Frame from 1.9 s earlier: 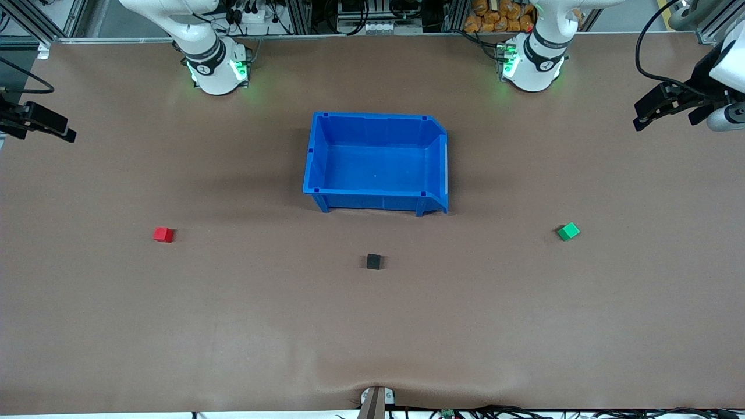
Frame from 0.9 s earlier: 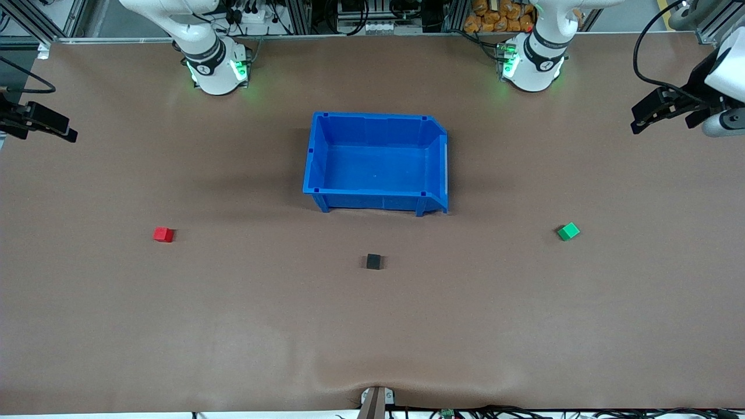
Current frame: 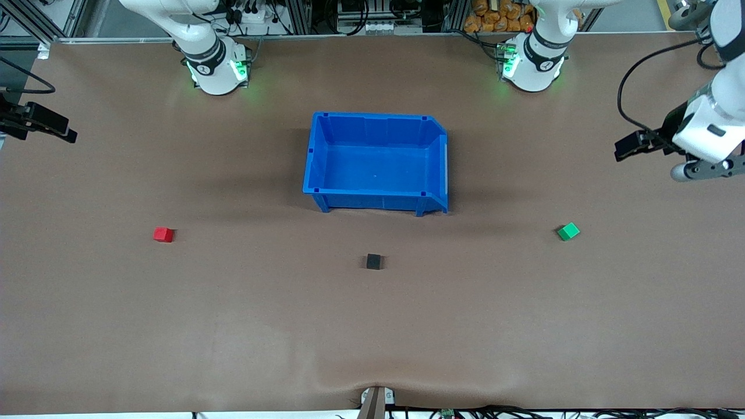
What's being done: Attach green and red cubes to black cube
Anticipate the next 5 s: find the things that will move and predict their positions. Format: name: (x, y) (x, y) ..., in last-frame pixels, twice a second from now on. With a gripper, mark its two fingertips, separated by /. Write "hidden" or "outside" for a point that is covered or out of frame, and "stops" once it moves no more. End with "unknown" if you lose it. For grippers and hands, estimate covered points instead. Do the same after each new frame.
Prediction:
green cube: (568, 232) (568, 232) (568, 232) (568, 232) (568, 232) (568, 232) (568, 232) (567, 232) (564, 236) (559, 241) (546, 247)
left gripper: (74, 142)/(77, 134) (75, 144)/(77, 136) (83, 152)/(85, 144) (86, 157)/(88, 149) (90, 162)/(92, 154) (97, 169)/(99, 161) (103, 177)/(106, 169) (108, 183)/(111, 175) (114, 190)/(116, 182) (120, 197)/(122, 188) (125, 204)/(126, 196)
right gripper: (617, 161)/(616, 144) (605, 186)/(604, 175) (595, 205)/(592, 197) (591, 221)/(585, 213) (581, 232)/(575, 223) (576, 238)/(570, 228) (571, 243)/(566, 231) (569, 242)/(567, 229) (565, 245)/(565, 231) (560, 251)/(563, 235) (547, 256)/(552, 240)

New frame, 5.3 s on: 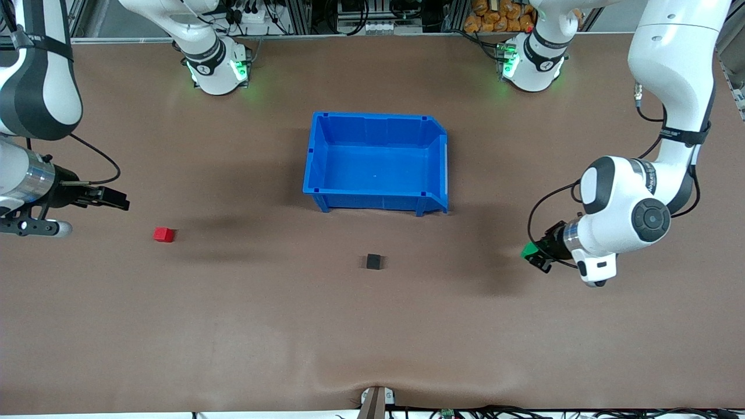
green cube: (531, 251) (503, 258) (478, 265) (454, 270) (428, 272) (399, 268) (388, 263) (384, 261) stops
left gripper: (128, 210)/(129, 201) (131, 213)/(133, 207) (134, 217)/(136, 210) (138, 224)/(140, 216) (141, 227)/(142, 219) (142, 229)/(143, 222) (145, 232)/(146, 224) (145, 236)/(147, 228) (146, 240)/(147, 232) (151, 244)/(152, 235) (155, 246)/(156, 236)
right gripper: (531, 260)/(537, 243) (504, 268)/(509, 250) (481, 274)/(484, 257) (457, 280)/(460, 262) (431, 282)/(434, 264) (403, 278)/(405, 260) (390, 273)/(391, 255) (387, 270)/(388, 253) (383, 268)/(384, 250) (387, 274)/(389, 247) (412, 283)/(413, 243)

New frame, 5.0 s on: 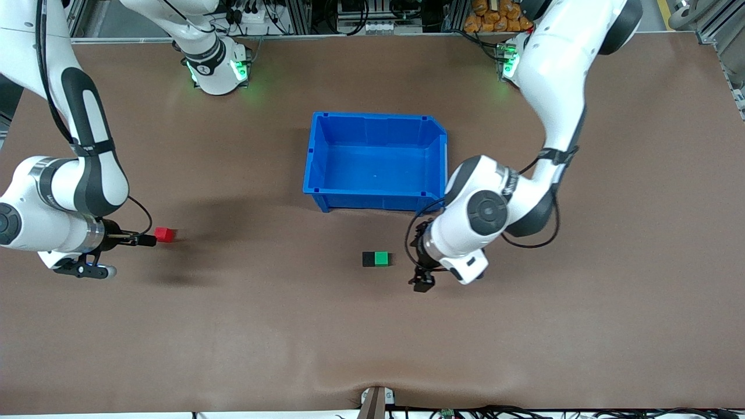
red cube: (164, 235) (164, 235) (164, 235) (164, 235) (164, 235) (164, 235) (164, 235) (164, 236) (166, 238) (171, 241) (182, 244)
left gripper: (155, 246)/(156, 236) (158, 246)/(159, 236) (162, 247)/(162, 236) (167, 247)/(167, 235) (170, 246)/(169, 234) (170, 245)/(169, 232) (169, 244)/(168, 231) (168, 245)/(167, 231) (169, 246)/(166, 233) (173, 249)/(168, 235) (183, 252)/(178, 238)
right gripper: (411, 283)/(412, 243) (449, 273)/(448, 247) (491, 257)/(487, 246) (547, 224)/(540, 214) (587, 199)/(582, 188) (612, 180)/(612, 165) (623, 168)/(624, 148) (623, 159)/(624, 138) (624, 155)/(625, 132) (627, 149)/(628, 126) (631, 144)/(633, 121)

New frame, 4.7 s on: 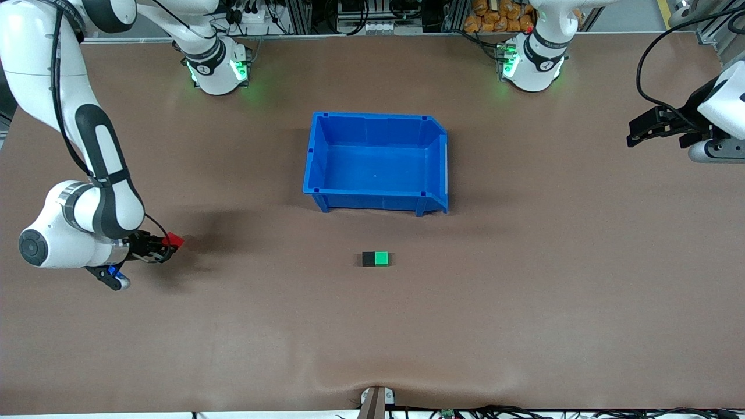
red cube: (173, 242) (187, 246) (200, 248) (212, 250) (224, 253) (237, 255) (250, 258) (262, 261) (273, 263) (282, 266) (293, 269)
left gripper: (175, 250)/(170, 236) (189, 254)/(184, 239) (200, 256)/(195, 241) (211, 258)/(207, 243) (221, 261)/(219, 244) (234, 263)/(233, 247) (247, 266)/(246, 250) (259, 269)/(259, 252) (270, 271)/(271, 255) (278, 274)/(280, 258) (289, 277)/(291, 261)

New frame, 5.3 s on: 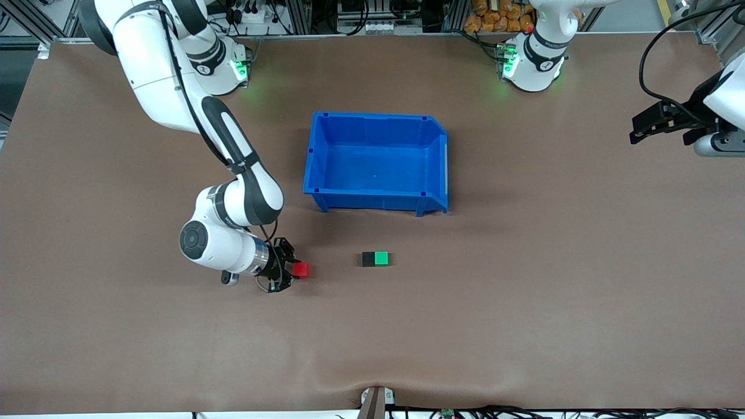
red cube: (300, 270) (314, 271) (325, 268) (336, 265) (344, 262) (348, 260) (351, 262) stops
left gripper: (296, 278)/(298, 262) (309, 279)/(312, 263) (320, 277)/(324, 260) (331, 273)/(335, 257) (339, 270)/(342, 254) (343, 268)/(347, 252) (346, 270)/(350, 254) (349, 269)/(352, 252) (349, 269)/(353, 251) (348, 272)/(352, 250) (347, 276)/(352, 248)

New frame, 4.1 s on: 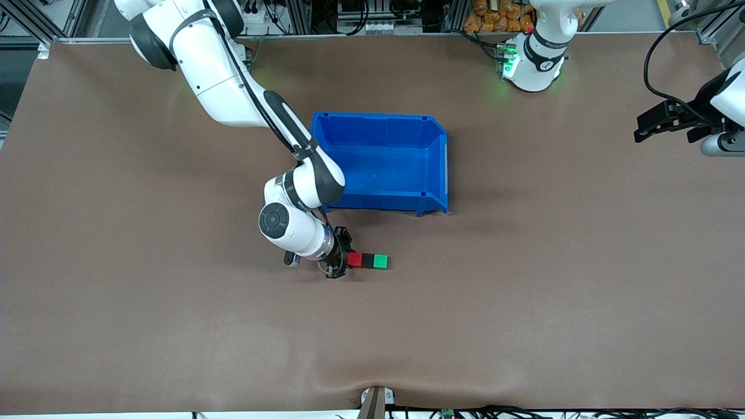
left gripper: (349, 269)/(353, 251) (348, 273)/(352, 249) (347, 277)/(352, 248) (346, 280)/(352, 246) (346, 280)/(352, 246) (343, 283)/(348, 248) (337, 286)/(341, 251) (330, 288)/(332, 253) (323, 290)/(323, 253) (312, 290)/(309, 252) (296, 289)/(289, 251)

